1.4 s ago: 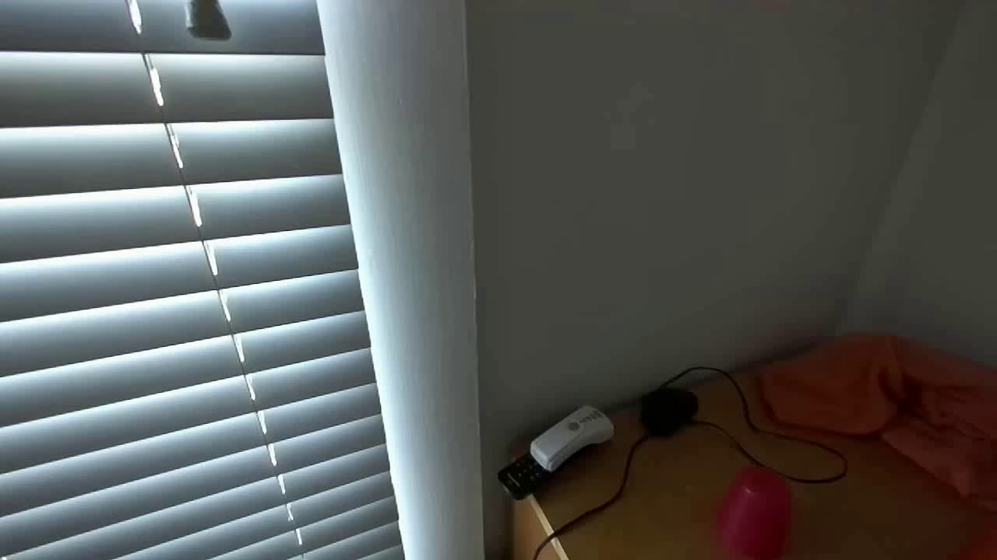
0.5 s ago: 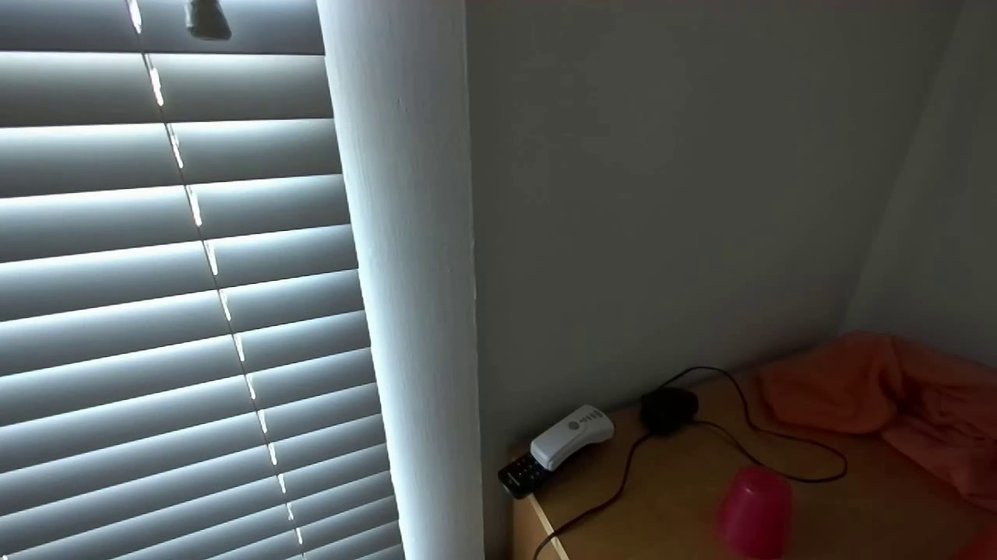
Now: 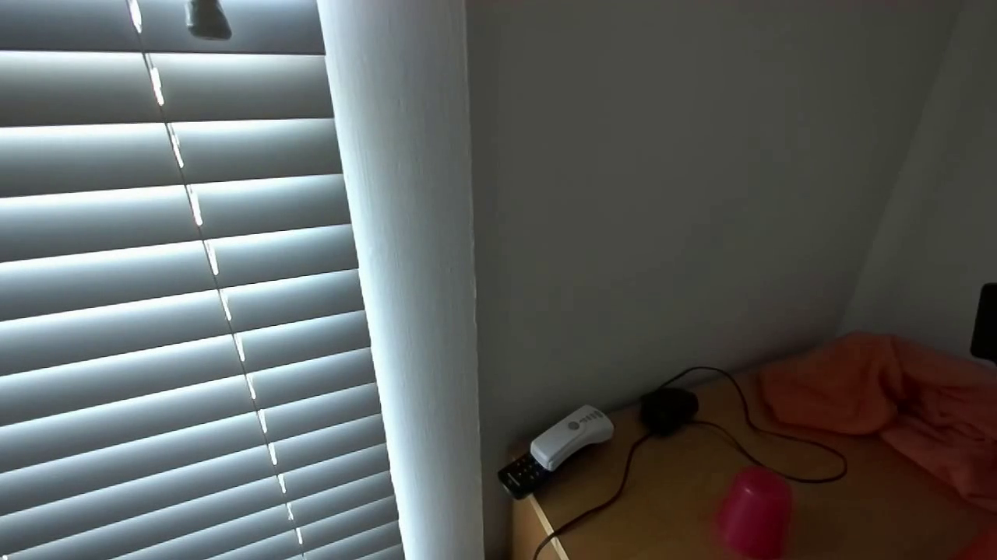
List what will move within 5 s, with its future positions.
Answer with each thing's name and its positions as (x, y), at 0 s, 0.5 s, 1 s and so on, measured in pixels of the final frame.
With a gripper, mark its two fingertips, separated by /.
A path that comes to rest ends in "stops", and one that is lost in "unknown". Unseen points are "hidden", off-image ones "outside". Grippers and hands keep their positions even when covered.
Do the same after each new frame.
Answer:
pink plastic cup: (756, 513) (756, 513) (756, 513) (756, 513) (756, 513) (756, 513) (756, 513) (756, 513) (754, 512) (745, 507) (728, 498)
black robot gripper: outside outside outside (785, 428)/(884, 482) (778, 428)/(873, 482) (761, 428)/(847, 482) (738, 440)/(820, 490) (726, 456)/(806, 504) (724, 473)/(794, 513) (717, 477)/(780, 512) (701, 467)/(762, 502)

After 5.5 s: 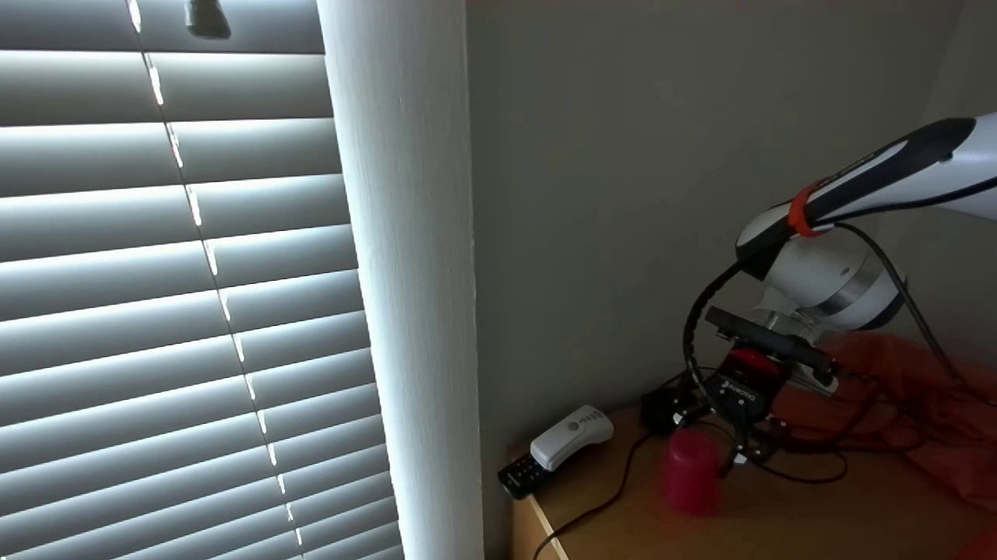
pink plastic cup: (692, 473) (683, 467) (704, 472) (726, 477) (735, 480) (732, 483) (718, 491) (706, 480) (706, 471) (716, 461) (721, 458)
black robot gripper: (673, 440)/(721, 476) (667, 436)/(711, 475) (687, 440)/(731, 482) (708, 446)/(753, 491) (716, 448)/(765, 493) (711, 449)/(767, 489) (708, 457)/(773, 502) (712, 447)/(776, 497) (728, 442)/(795, 495) (740, 438)/(794, 488) (752, 430)/(795, 480)

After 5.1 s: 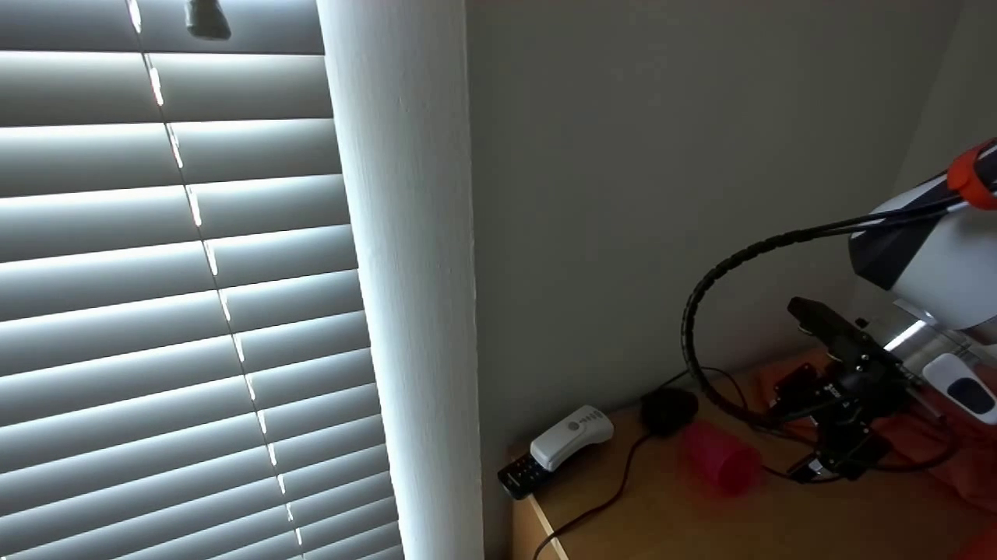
pink plastic cup: (721, 459) (710, 459) (706, 460) (707, 460) (719, 462) (738, 469) (745, 483) (742, 492) stops
black robot gripper: (756, 428)/(796, 478) (766, 438)/(809, 495) (737, 426)/(778, 489) (712, 420)/(753, 481) (708, 425)/(739, 467) (718, 434)/(732, 449) (724, 450)/(735, 458) (723, 463)/(733, 469) (713, 460)/(735, 477) (715, 426)/(762, 475) (764, 417)/(823, 468)

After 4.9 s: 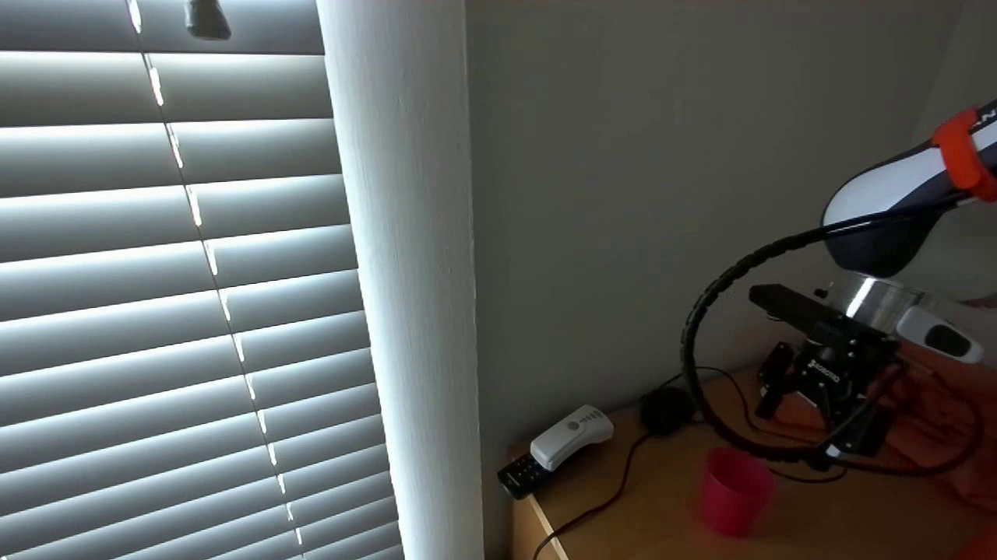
black robot gripper: (762, 417)/(819, 468) (782, 422)/(849, 473) (822, 460)/(909, 521) (839, 500)/(951, 558) (832, 487)/(946, 554) (851, 499)/(967, 558) (893, 525)/(991, 558) (907, 554)/(995, 558) (907, 558)/(995, 558) (899, 558)/(995, 558) (886, 558)/(988, 558)

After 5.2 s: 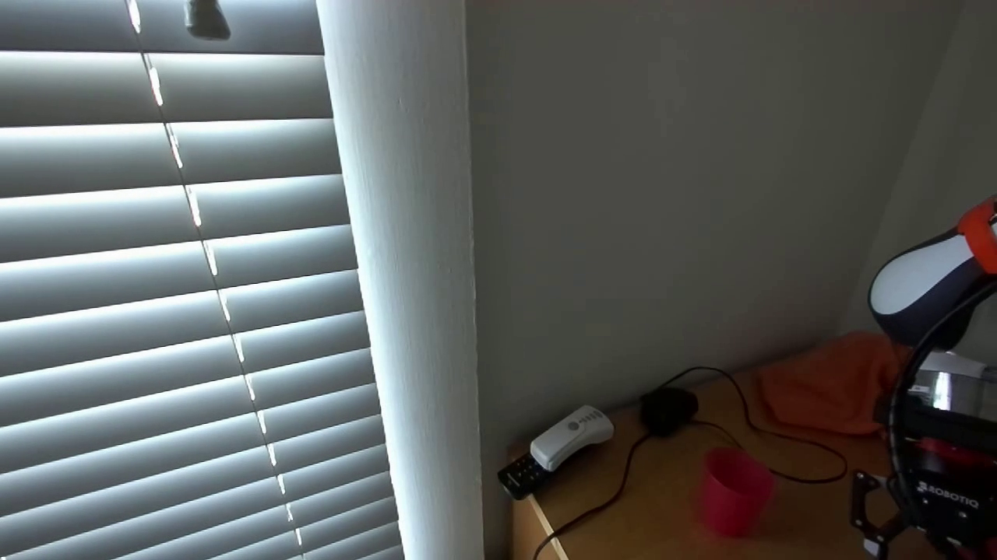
blue plastic cup: hidden (866, 553) (862, 540) (874, 526) (888, 524) (900, 516) (899, 516) (899, 517) (899, 518) (869, 517) (850, 518)
black robot gripper: (880, 558)/(981, 558) (830, 529)/(920, 558) (827, 513)/(908, 549) (831, 498)/(932, 545) (849, 512)/(930, 549) (850, 472)/(950, 524) (865, 467)/(966, 518) (868, 474)/(959, 522) (872, 481)/(951, 527) (838, 482)/(913, 524) (815, 486)/(888, 524)

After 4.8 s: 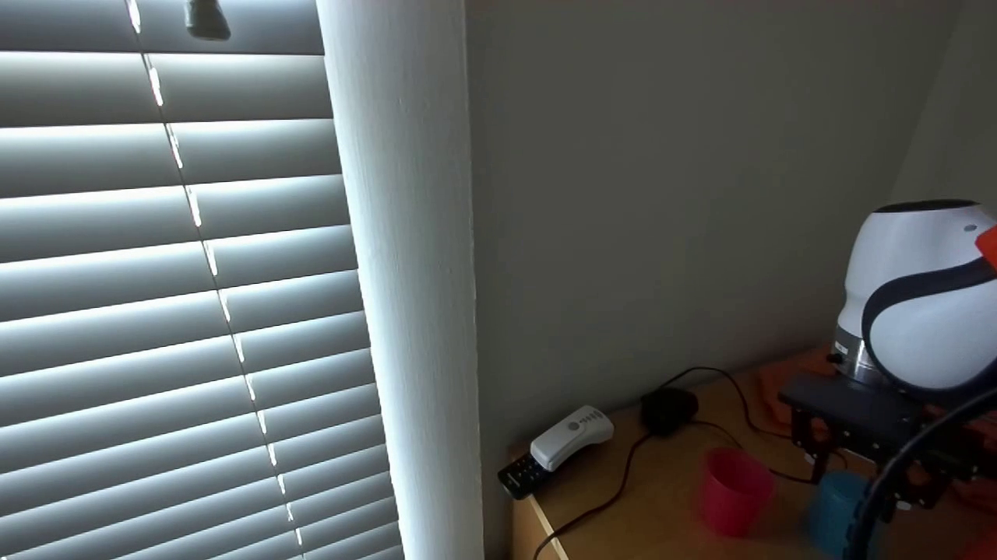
blue plastic cup: (849, 516) (853, 522) (868, 527) hidden hidden hidden (813, 537) (796, 520) stops
black robot gripper: (815, 482)/(886, 521) (817, 492)/(892, 529) (827, 498)/(903, 537) (840, 489)/(915, 530) (840, 478)/(919, 521) (837, 474)/(932, 517) (833, 471)/(944, 513) (831, 471)/(938, 518) (838, 482)/(953, 532) (824, 486)/(925, 536) (806, 488)/(891, 539)

